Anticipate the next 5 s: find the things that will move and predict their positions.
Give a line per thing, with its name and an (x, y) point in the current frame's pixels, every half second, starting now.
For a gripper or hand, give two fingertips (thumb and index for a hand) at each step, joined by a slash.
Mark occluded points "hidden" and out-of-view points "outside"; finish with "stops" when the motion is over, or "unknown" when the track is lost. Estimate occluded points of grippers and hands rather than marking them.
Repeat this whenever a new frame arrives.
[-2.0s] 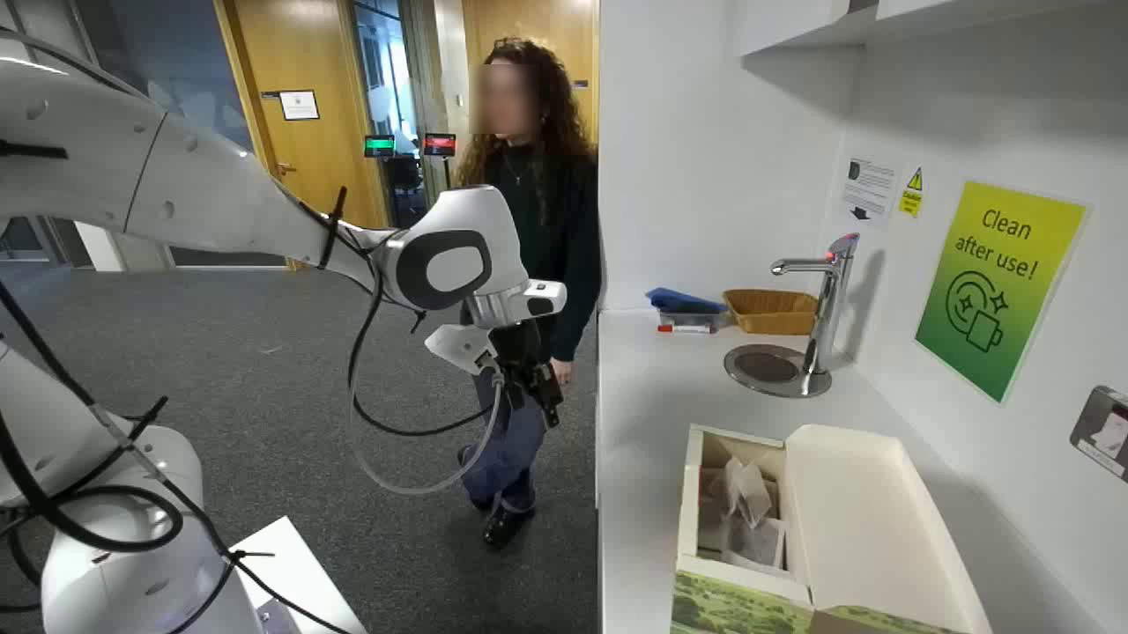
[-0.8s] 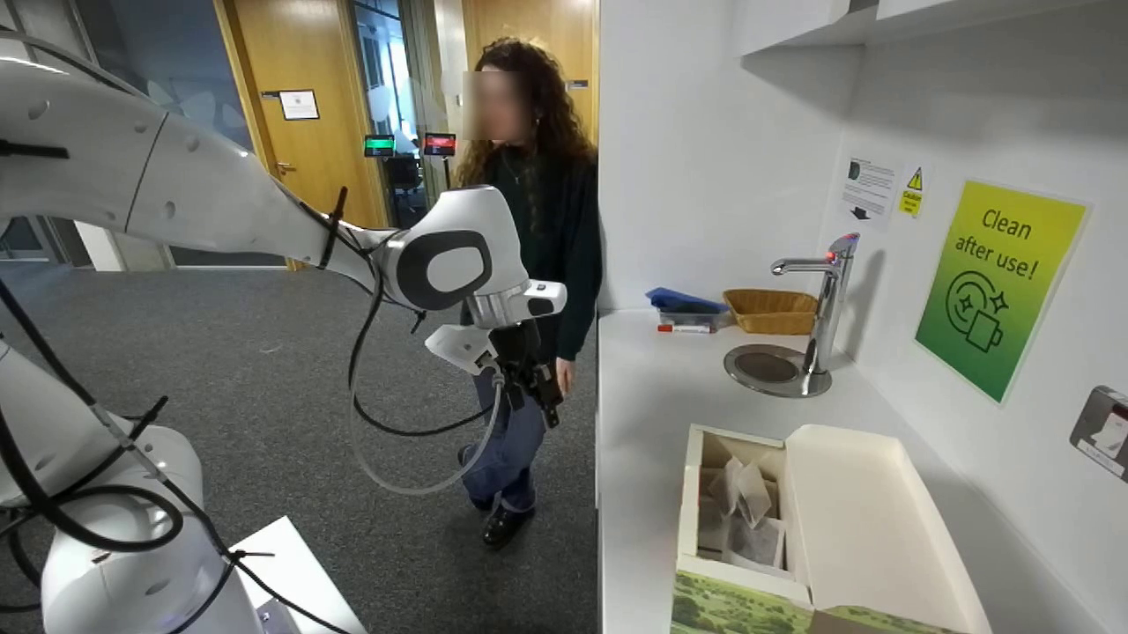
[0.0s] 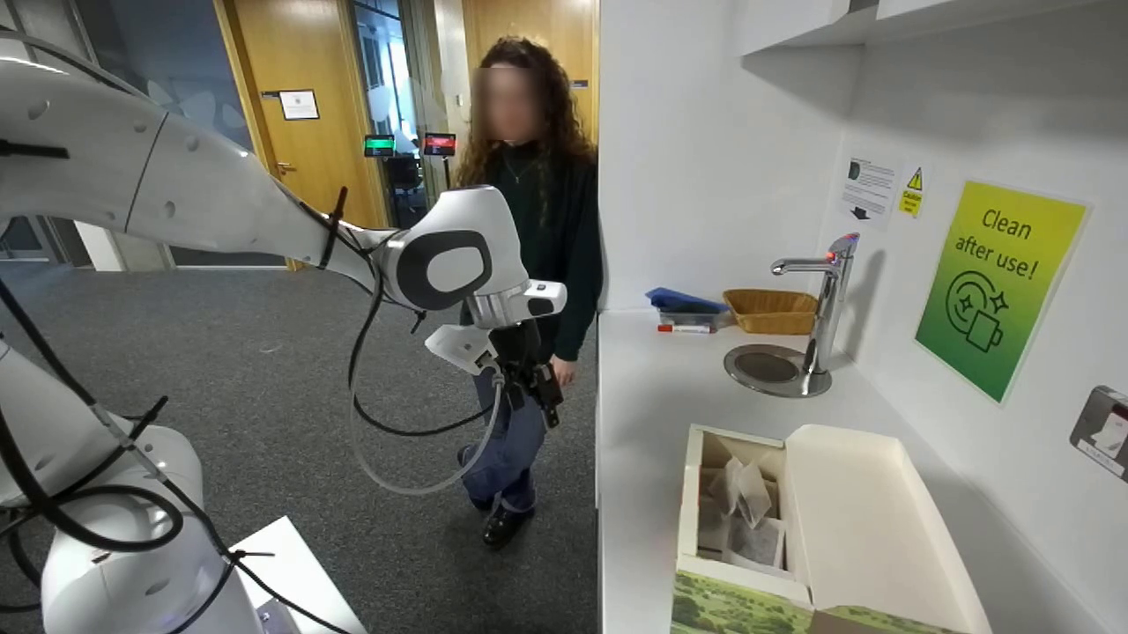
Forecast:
gripper: (554, 426)/(521, 409) (554, 426)/(521, 409) (554, 426)/(521, 409) (554, 426)/(521, 409) (554, 426)/(521, 409) (554, 426)/(521, 409) (549, 424)/(519, 400) (559, 413)/(534, 385) (570, 421)/(548, 389) (580, 431)/(561, 395) (604, 437)/(586, 398)

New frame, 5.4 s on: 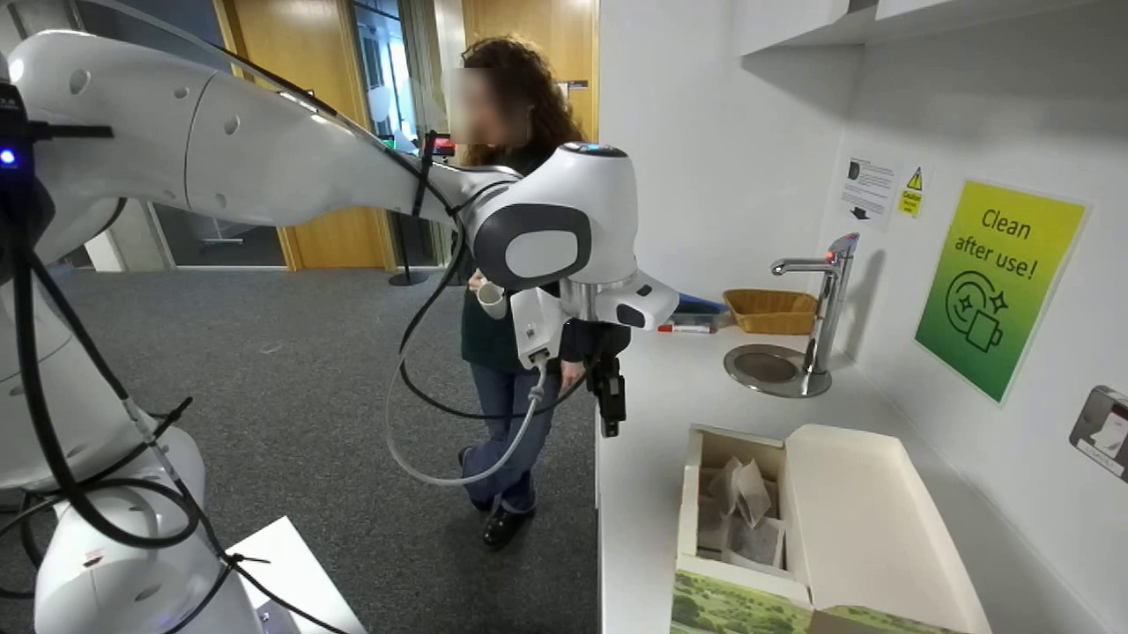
gripper: (612, 435)/(596, 393) (620, 458)/(605, 411) (646, 463)/(617, 418) (675, 464)/(625, 426) (695, 466)/(630, 441) (734, 448)/(660, 438) (742, 454)/(672, 449) (749, 451)/(680, 447) (750, 450)/(680, 446) (744, 454)/(675, 447) (761, 452)/(689, 439)

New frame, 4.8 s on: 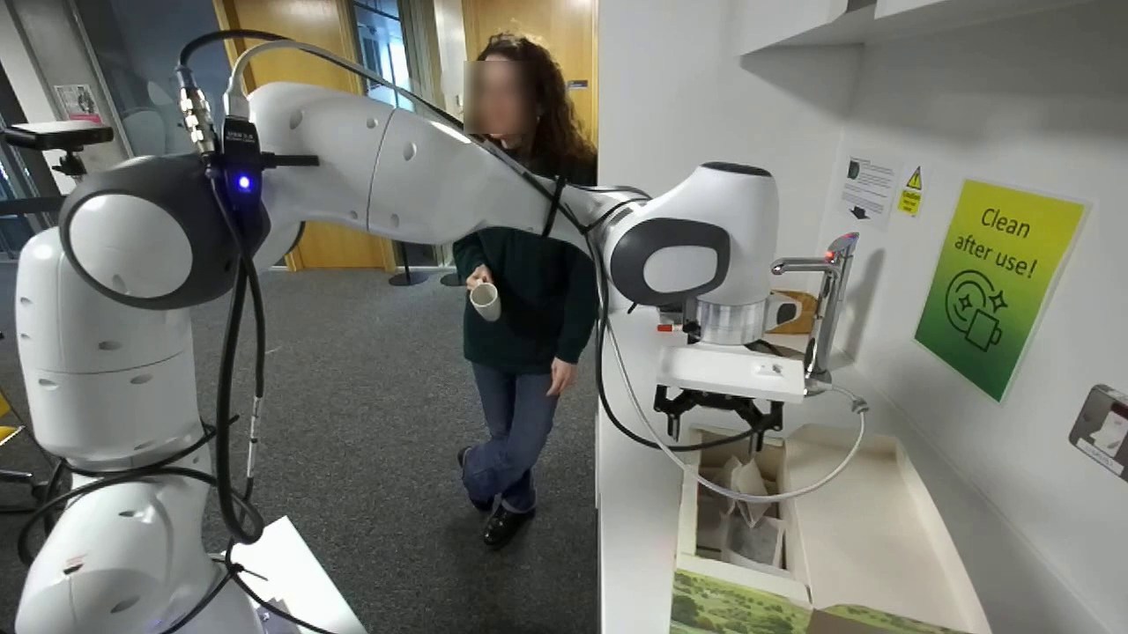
hand on the right: (552, 382)/(546, 394) (580, 364)/(584, 391) (563, 378)/(564, 392) stops
gripper: (750, 452)/(680, 441) (772, 452)/(699, 440) (792, 457)/(719, 446) (824, 452)/(749, 441) (824, 453)/(749, 442) (816, 455)/(743, 443) (807, 471)/(736, 457) (794, 489)/(722, 472) (781, 495)/(709, 479) (769, 500)/(697, 483) (764, 512)/(693, 493)

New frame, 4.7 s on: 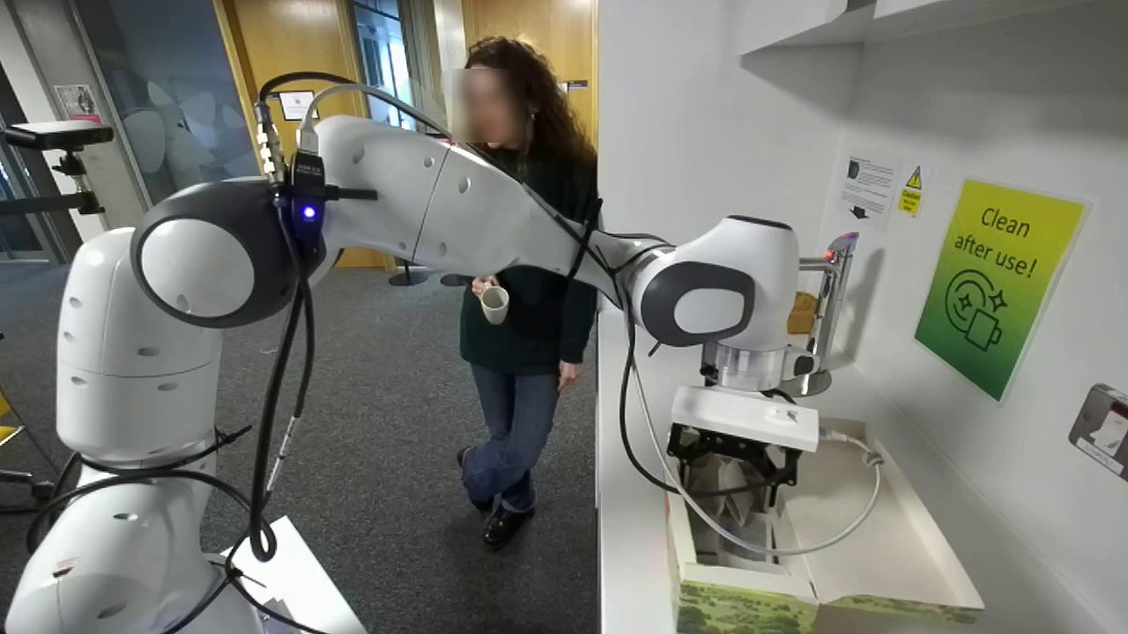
white tea bag: (728, 483) (728, 483) (728, 483) (727, 486) (726, 491) (726, 499) (728, 496) (731, 486) (729, 467) (722, 445) (709, 439)
white mug: (495, 305) (495, 302) (495, 301) (496, 302) (497, 303) (496, 303) (497, 303) (504, 296) (541, 323) (562, 332) (559, 325)
hand on the left: (492, 282)/(479, 291) (490, 280)/(479, 289) (490, 280)/(479, 289) (491, 281)/(480, 289) (492, 282)/(481, 291) (492, 282)/(481, 291) (492, 283)/(481, 291) (497, 276)/(488, 286) (532, 298)/(521, 310) (551, 301)/(541, 317) (548, 291)/(538, 310)
gripper: (763, 506)/(691, 488) (765, 513)/(694, 494) (765, 513)/(694, 494) (758, 517)/(697, 501) (736, 522)/(716, 516) (726, 521)/(725, 521) (729, 513)/(728, 513) (734, 495)/(734, 495) (736, 485)/(735, 485) (729, 461)/(728, 461) (715, 457)/(714, 457)

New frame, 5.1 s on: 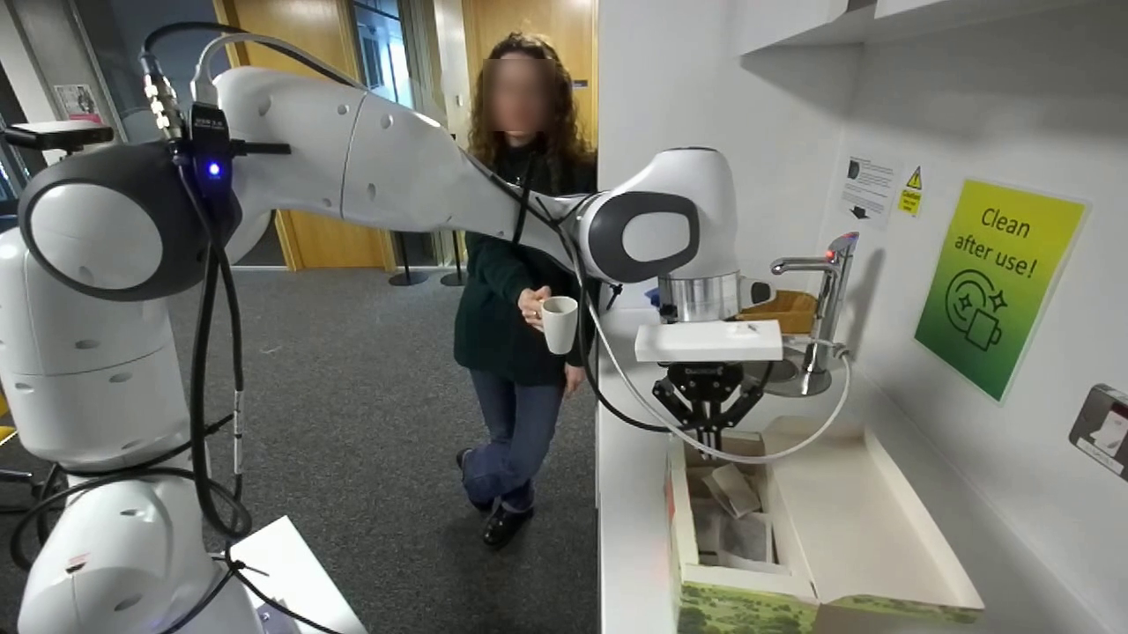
white tea bag: (707, 439) (695, 432) (668, 394) (645, 384) (639, 382) (631, 368) (622, 354) (614, 343) (607, 337) (601, 333) (593, 325)
white mug: (559, 324) (552, 329) (552, 330) (553, 322) (557, 310) (557, 308) (557, 307) (556, 305) stops
gripper: (714, 458)/(713, 458) (704, 451)/(703, 451) (675, 404)/(675, 404) (651, 401)/(650, 401) (651, 401)/(650, 401) (649, 396)/(648, 396) (640, 370)/(639, 370) (629, 356)/(628, 356) (623, 351)/(622, 351) (619, 347)/(619, 347) (609, 338)/(608, 338)

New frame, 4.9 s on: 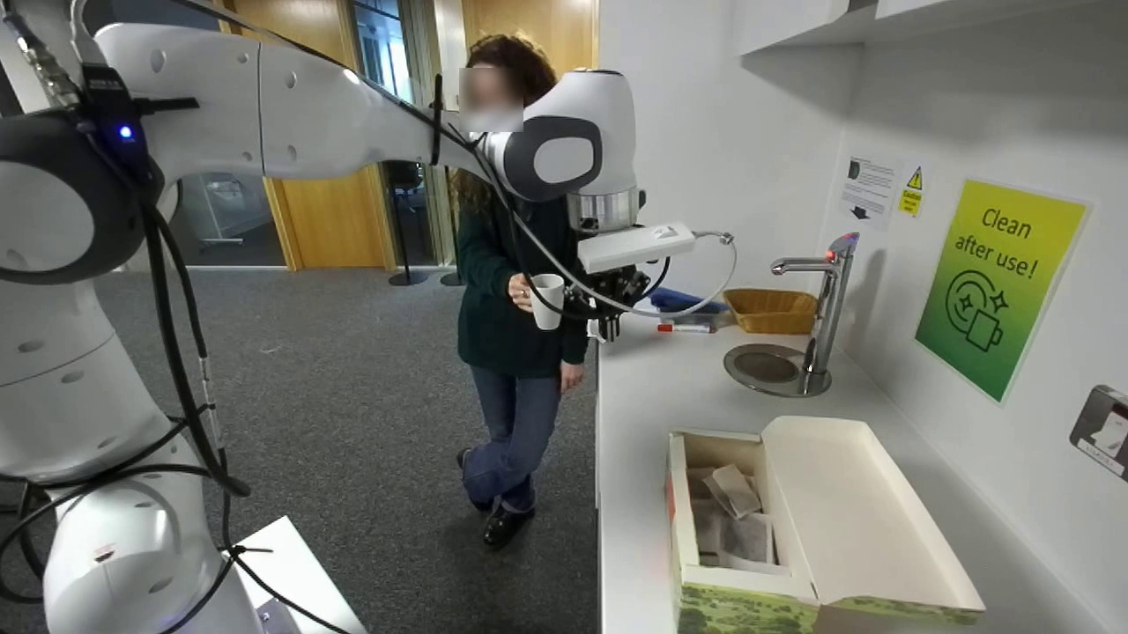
white tea bag: (596, 328) (586, 318) (580, 312) (576, 312) (575, 312) (575, 306) (571, 303) (565, 302) (559, 301) (557, 301) (549, 298)
white mug: (546, 301) (553, 306) (550, 305) (551, 326) stops
hand on the left: (529, 276)/(527, 291) (534, 281)/(534, 296) (530, 280)/(530, 294) (537, 296)/(532, 310) stops
gripper: (612, 340)/(611, 341) (600, 328)/(600, 329) (596, 323)/(595, 323) (590, 323)/(589, 323) (588, 324)/(588, 324) (592, 316)/(592, 316) (586, 312)/(586, 312) (582, 311)/(581, 311) (578, 313)/(578, 313) (578, 313)/(577, 313) (569, 312)/(569, 312)

